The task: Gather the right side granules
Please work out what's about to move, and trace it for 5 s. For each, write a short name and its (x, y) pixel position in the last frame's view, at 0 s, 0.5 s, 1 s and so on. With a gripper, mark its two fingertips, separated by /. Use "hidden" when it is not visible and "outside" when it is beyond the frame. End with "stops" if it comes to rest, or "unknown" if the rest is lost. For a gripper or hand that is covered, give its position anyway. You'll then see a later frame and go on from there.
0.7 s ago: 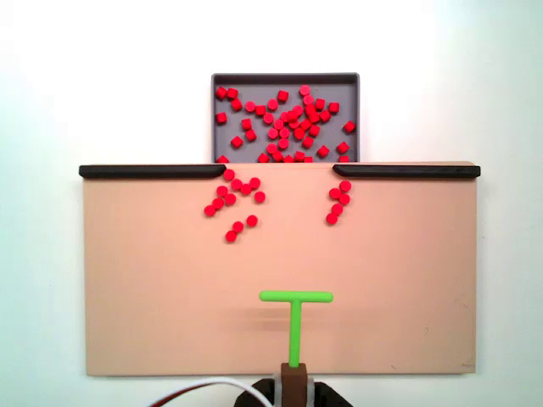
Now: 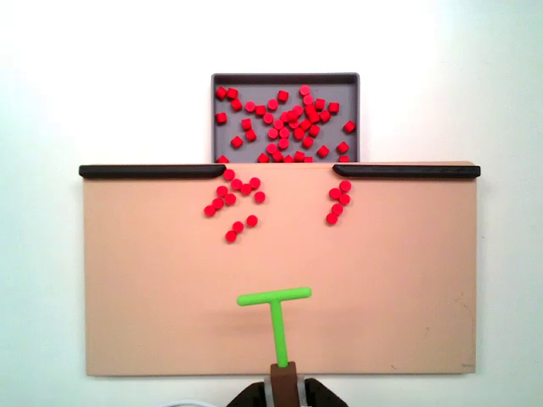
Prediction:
green T-shaped pusher with brown handle: (279, 343) (283, 343) (289, 344) (296, 345) (315, 346) (384, 328) (421, 293) (424, 258) (418, 237) (407, 228) (396, 225)
black robot gripper: (267, 377)/(300, 375) (270, 378)/(304, 375) (274, 378)/(308, 377) (279, 378)/(312, 378) (301, 380)/(333, 379) (388, 363)/(416, 348) (439, 323)/(458, 299) (448, 283)/(460, 257) (443, 261)/(454, 234) (430, 250)/(441, 224) (419, 246)/(429, 220)

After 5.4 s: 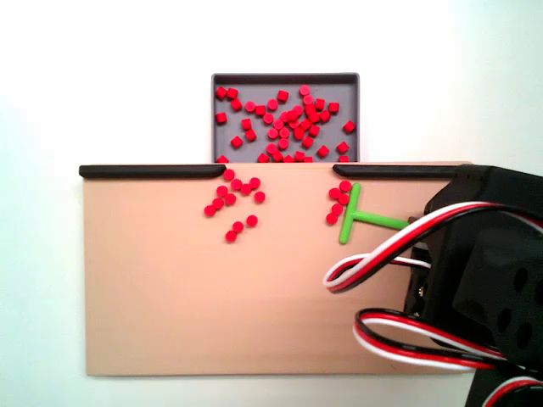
green T-shaped pusher with brown handle: (389, 222) (379, 220) (362, 216) (348, 215) (336, 214) (340, 223) (340, 253) (318, 291) (296, 329) (285, 336) (278, 336)
red cylindrical granule: (345, 186) (335, 183) (318, 178) (313, 174) stops
red cylindrical granule: (334, 193) (325, 189) (311, 186) (300, 184) (288, 183) stops
red cylindrical granule: (344, 199) (332, 198) (314, 196) (299, 195) (287, 194) stops
red cylindrical granule: (337, 209) (329, 208) (312, 207) (297, 206) (286, 205) stops
red cylindrical granule: (331, 219) (327, 218) (311, 217) (296, 216) (284, 215) stops
black robot gripper: (411, 243)/(422, 218) (400, 240)/(410, 214) (383, 235)/(390, 209) (368, 231)/(374, 205) (357, 229)/(362, 203) (360, 239)/(365, 212) (356, 273)/(366, 250) (318, 319)/(340, 307) (280, 364)/(315, 363) (266, 372)/(303, 373) (257, 370)/(294, 374)

